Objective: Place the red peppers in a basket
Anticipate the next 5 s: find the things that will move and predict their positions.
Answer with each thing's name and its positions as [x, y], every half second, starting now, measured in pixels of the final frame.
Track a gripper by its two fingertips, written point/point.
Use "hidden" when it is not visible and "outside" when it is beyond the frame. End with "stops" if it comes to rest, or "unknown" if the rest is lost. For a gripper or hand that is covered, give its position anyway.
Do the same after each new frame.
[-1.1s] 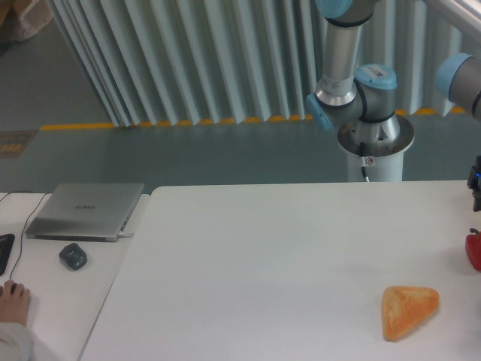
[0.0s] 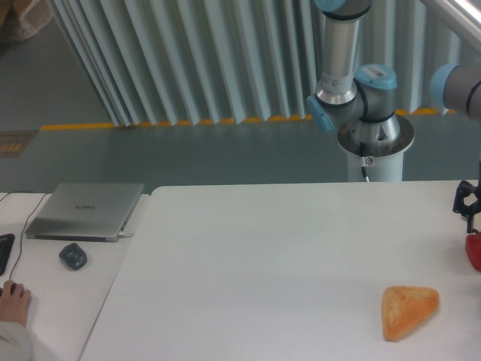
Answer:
gripper: outside/[473, 232] outside/[468, 230] outside/[462, 231] outside/[467, 240] outside/[466, 250] outside outside outside outside outside outside

